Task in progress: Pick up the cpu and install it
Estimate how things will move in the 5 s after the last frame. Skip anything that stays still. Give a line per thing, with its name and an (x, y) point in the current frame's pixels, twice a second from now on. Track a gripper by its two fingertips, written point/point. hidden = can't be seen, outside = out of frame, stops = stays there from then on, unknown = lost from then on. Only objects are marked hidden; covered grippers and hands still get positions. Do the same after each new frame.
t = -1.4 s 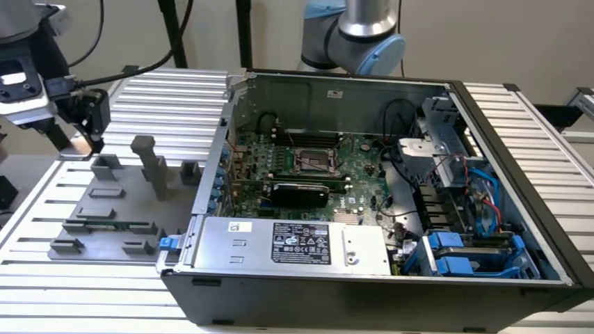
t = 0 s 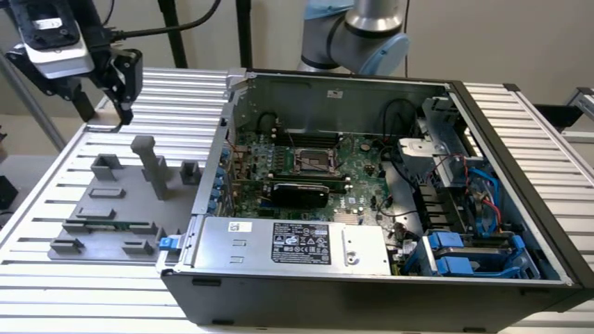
square silver CPU: (106, 119) (120, 111) (134, 104) (151, 98) (168, 95) (186, 92) (204, 90) (222, 91) (240, 92) (258, 93) (276, 94)
gripper: (127, 123)/(94, 121) (142, 116)/(108, 113) (157, 109)/(122, 106) (173, 103)/(138, 101) (190, 100)/(155, 98) (208, 98)/(173, 96) (225, 96)/(191, 94) (242, 95)/(209, 93) (259, 95)/(226, 93) (276, 97)/(243, 95) (292, 101)/(260, 99)

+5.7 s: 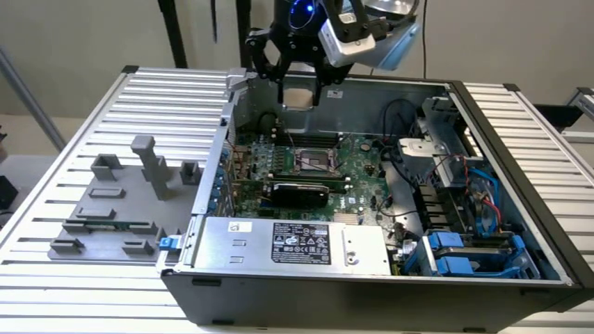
square silver CPU: (298, 98) (309, 98) (316, 96) (321, 95) (324, 93) (326, 95) stops
gripper: (312, 104)/(282, 102) (324, 104)/(295, 103) (329, 103)/(301, 101) (333, 101)/(307, 99) (336, 99)/(310, 97) (338, 100)/(313, 98) stops

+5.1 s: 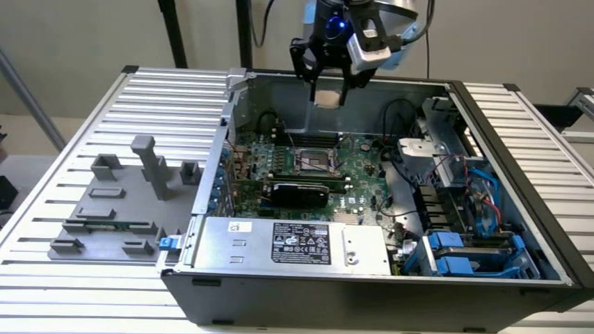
square silver CPU: (328, 98) (328, 100) (328, 102) (328, 104) (328, 106) (328, 108) (329, 111) (329, 114) (329, 117) (329, 120) (329, 123)
gripper: (339, 105)/(314, 102) (339, 108)/(315, 103) (340, 110)/(316, 104) (340, 113)/(316, 105) (340, 115)/(317, 107) (340, 118)/(318, 108) (340, 120)/(319, 110) (339, 123)/(321, 112) (339, 127)/(322, 115) (338, 131)/(323, 118) (338, 135)/(324, 121)

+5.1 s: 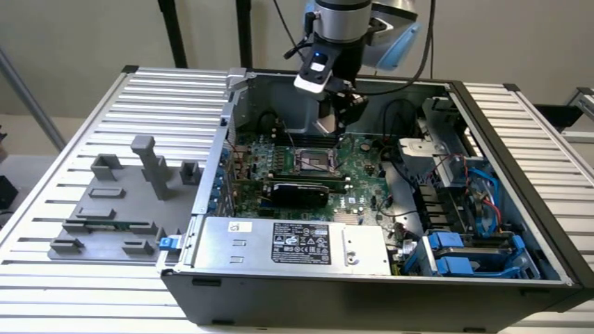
square silver CPU: (329, 123) (329, 126) (330, 129) (330, 132) (331, 134) (331, 136) (331, 139) (330, 141) (327, 143) (324, 146) (321, 148)
gripper: (338, 135)/(324, 121) (338, 138)/(325, 124) (338, 140)/(327, 126) (337, 143)/(328, 128) (336, 145)/(329, 130) (336, 148)/(330, 132) (335, 151)/(331, 135) (333, 153)/(330, 137) (328, 154)/(325, 139) (323, 156)/(321, 140) (319, 159)/(317, 143)

